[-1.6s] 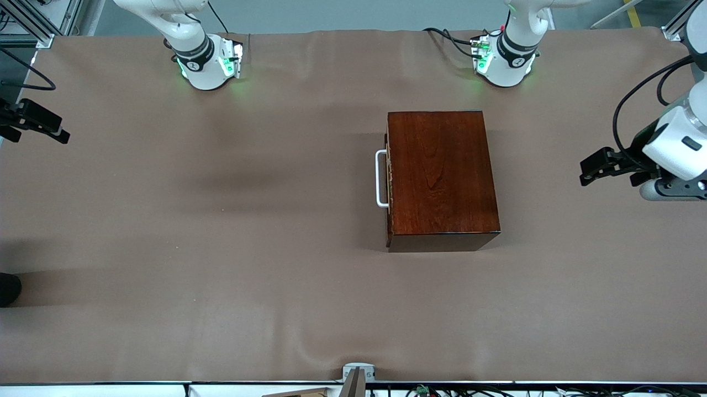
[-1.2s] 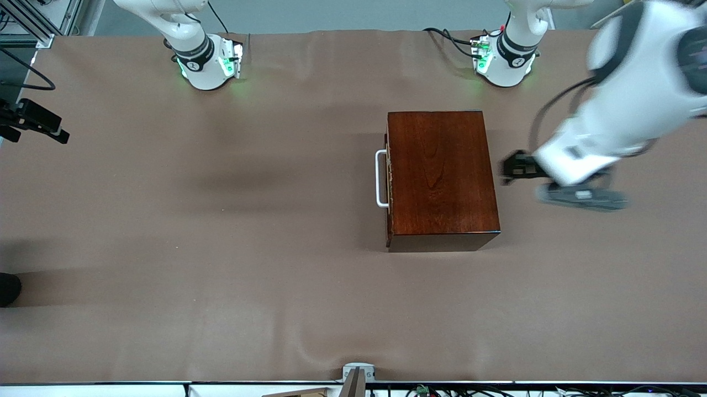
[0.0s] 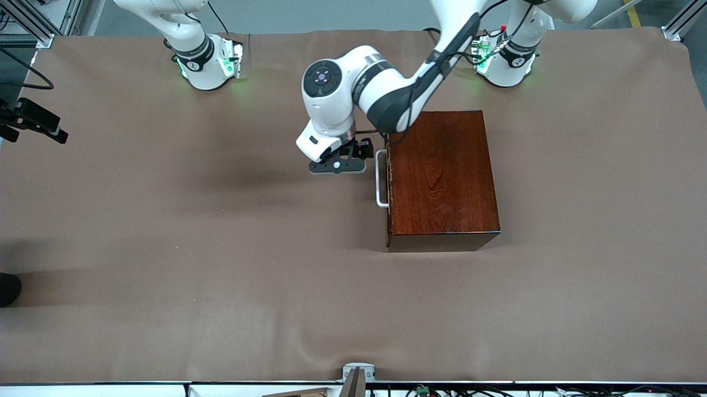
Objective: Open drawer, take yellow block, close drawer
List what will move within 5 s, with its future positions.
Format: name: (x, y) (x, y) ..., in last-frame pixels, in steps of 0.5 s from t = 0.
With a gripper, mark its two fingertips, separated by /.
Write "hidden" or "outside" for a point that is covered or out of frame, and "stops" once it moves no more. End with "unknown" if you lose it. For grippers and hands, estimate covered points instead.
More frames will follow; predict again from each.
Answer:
wooden drawer with white handle: (432, 180) (432, 180) (432, 180) (432, 180) (429, 180) (419, 180) (411, 180) (404, 180) (392, 180) (382, 181) (375, 181)
yellow block: hidden hidden hidden hidden hidden (397, 180) (394, 180) (386, 180) (374, 180) (363, 181) (355, 182)
robot's left gripper: (328, 163)/(361, 161) (345, 173)/(375, 170) (350, 173)/(380, 171) (350, 175)/(380, 173) (347, 180)/(377, 179) (333, 181)/(363, 181) (327, 180)/(357, 181) (316, 178)/(346, 179) (307, 177)/(338, 179) (297, 177)/(328, 180) (286, 175)/(317, 179)
robot's right gripper: (19, 138)/(65, 139) (19, 138)/(65, 139) (19, 138)/(65, 139) (19, 138)/(65, 139) (19, 138)/(65, 139) (19, 138)/(65, 139) (19, 138)/(65, 139) (20, 138)/(65, 140) (24, 141)/(69, 142) (27, 152)/(72, 154) (43, 160)/(85, 161)

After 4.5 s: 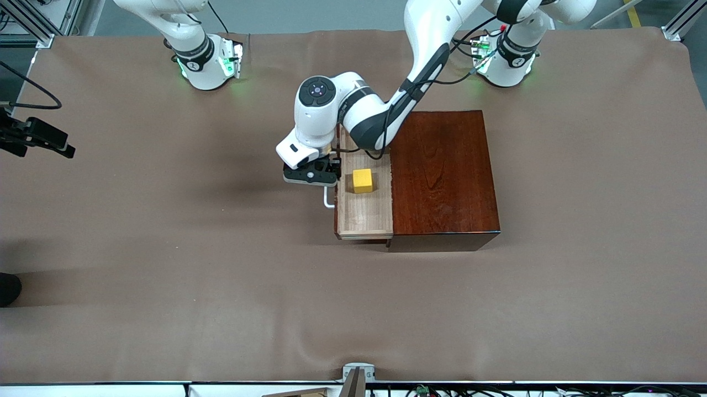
robot's left gripper: (296, 176)/(327, 180) (285, 174)/(316, 179) (292, 174)/(327, 177) (408, 184)/(448, 173) (540, 190)/(582, 175) (596, 179)/(640, 174) (594, 183)/(639, 180) (592, 184)/(637, 182) (592, 182)/(636, 179) (582, 179)/(626, 178) (581, 179)/(626, 178)
robot's right gripper: (27, 152)/(72, 154) (45, 159)/(87, 160) (52, 153)/(94, 154) (98, 154)/(138, 157) (169, 154)/(206, 165) (238, 164)/(269, 182) (289, 156)/(311, 183) (327, 165)/(336, 195) (347, 160)/(352, 190) (349, 160)/(354, 190) (351, 165)/(356, 194)

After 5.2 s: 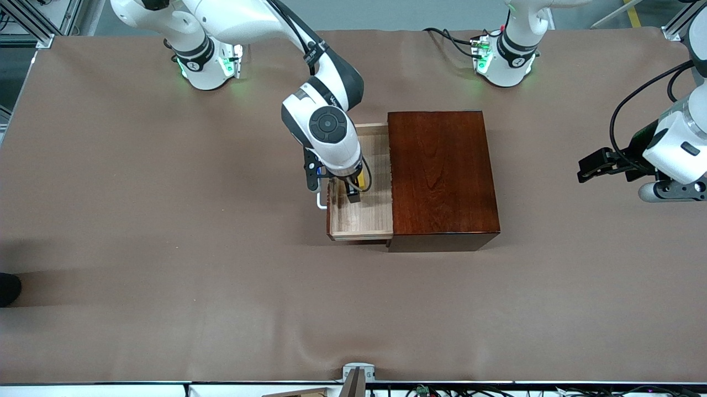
wooden drawer with white handle: (374, 181) (374, 181) (374, 181) (374, 181) (374, 181) (374, 181) (374, 181) (374, 181) (375, 181) (379, 181) (392, 181)
yellow block: (355, 182) (353, 183) (336, 189) (294, 197) (242, 203) (189, 210) (151, 227) (137, 247) (143, 255) (149, 260) (152, 260)
robot's left gripper: (582, 179)/(626, 178) (582, 179)/(626, 177) (579, 172)/(624, 171) (560, 167)/(605, 167) (477, 154)/(519, 155) (383, 108)/(418, 131) (321, 131)/(336, 164) (315, 163)/(320, 193) (319, 168)/(321, 197) (323, 170)/(325, 199) (339, 169)/(339, 198)
robot's right gripper: (351, 165)/(356, 194) (351, 174)/(354, 190) (339, 187)/(342, 205) (287, 188)/(295, 207) (240, 193)/(253, 208) (181, 210)/(198, 220) (131, 231)/(150, 233) (130, 248)/(148, 250) (134, 257)/(152, 259) (142, 261)/(159, 263) (143, 259)/(166, 262)

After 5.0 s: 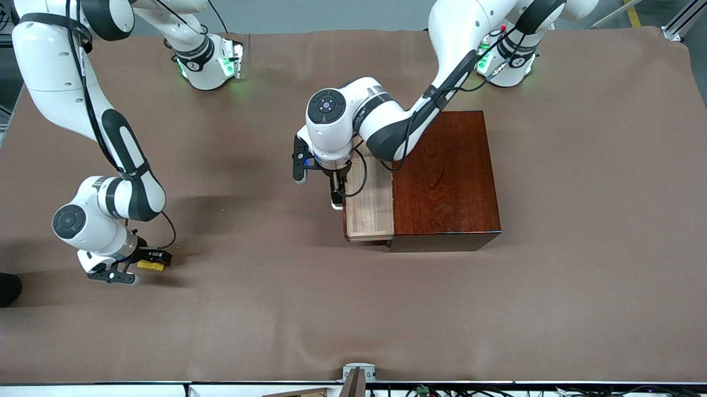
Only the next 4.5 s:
wooden drawer with white handle: (390, 181) (413, 180) (432, 180) stops
robot's left gripper: (338, 169)/(338, 198) (358, 168)/(359, 197) (387, 171)/(387, 201) (376, 175)/(379, 204) (348, 168)/(378, 188) (471, 199)/(515, 200) (548, 184)/(593, 176) (585, 176)/(632, 171) (599, 169)/(645, 167) (598, 166)/(645, 165)
robot's right gripper: (143, 260)/(165, 262) (127, 260)/(156, 264) (111, 234)/(145, 236) (90, 182)/(131, 181) (61, 141)/(105, 140) (60, 134)/(104, 134) (35, 132)/(81, 135) (26, 134)/(72, 138) (18, 133)/(62, 139) (17, 133)/(62, 139)

